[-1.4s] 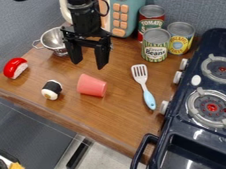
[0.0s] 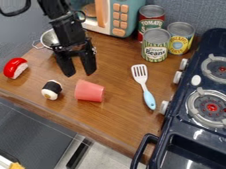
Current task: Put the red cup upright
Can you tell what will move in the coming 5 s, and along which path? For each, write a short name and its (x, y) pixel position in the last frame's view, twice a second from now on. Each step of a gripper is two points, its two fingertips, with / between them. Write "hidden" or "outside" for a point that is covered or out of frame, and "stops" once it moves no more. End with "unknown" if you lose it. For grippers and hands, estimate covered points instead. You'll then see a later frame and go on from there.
red plastic cup: (89, 91) (91, 89) (92, 85) (91, 88) (90, 89) (92, 91) (93, 93) (92, 89) (82, 79) (76, 73) (81, 79)
black robot gripper: (70, 76)/(90, 74) (67, 90)/(86, 89) (66, 96)/(84, 94) (70, 89)/(87, 86) (76, 82)/(93, 78) (79, 94)/(98, 89) (80, 97)/(94, 93) (83, 88)/(89, 87) (82, 76)/(87, 78) (82, 73)/(86, 76) (82, 76)/(87, 79)

